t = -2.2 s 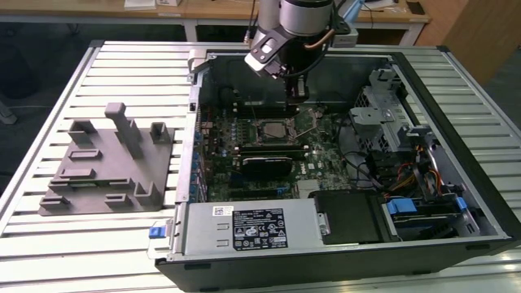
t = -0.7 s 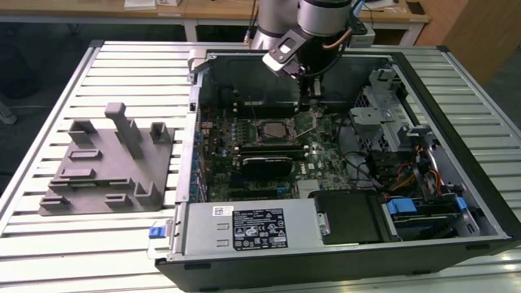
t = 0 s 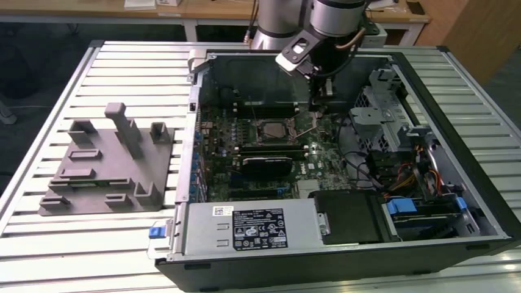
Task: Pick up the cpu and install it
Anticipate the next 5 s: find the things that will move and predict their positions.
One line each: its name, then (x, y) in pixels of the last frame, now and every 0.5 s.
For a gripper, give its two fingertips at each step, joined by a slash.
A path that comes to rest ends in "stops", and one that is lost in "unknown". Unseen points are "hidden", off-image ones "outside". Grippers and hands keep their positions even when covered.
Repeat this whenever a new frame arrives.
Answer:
gripper: (312, 115)/(312, 115) (318, 115)/(318, 115) (322, 116)/(322, 116) (324, 118)/(323, 118) (323, 120)/(323, 120) (322, 123)/(322, 123) (322, 123)/(322, 123) (322, 124)/(322, 123) (321, 124)/(320, 123) (318, 123)/(318, 123) (315, 123)/(315, 123)

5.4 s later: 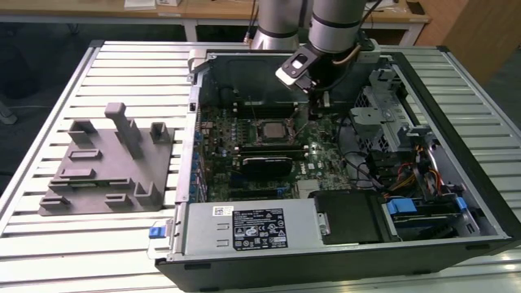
metal CPU socket cover plate: (300, 121) (295, 121) (291, 120) (287, 120) (285, 121) (283, 122) (280, 125) (277, 128) stops
gripper: (310, 123)/(310, 123) (304, 123)/(304, 123) (297, 123)/(297, 123) (291, 123)/(291, 123) (289, 124)/(289, 123) (287, 125)/(287, 125) (283, 126)/(283, 126) (280, 127)/(280, 127) (276, 128)/(276, 128) stops

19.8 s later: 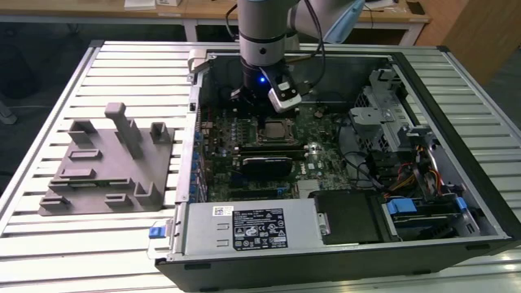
gripper: (262, 130)/(262, 130) (262, 130)/(262, 130) (267, 130)/(267, 130) (275, 130)/(275, 130) (276, 129)/(276, 129) (277, 125)/(277, 125) (277, 124)/(277, 124) (277, 124)/(277, 124) (277, 124)/(277, 124) (275, 124)/(275, 124) (273, 124)/(272, 124)

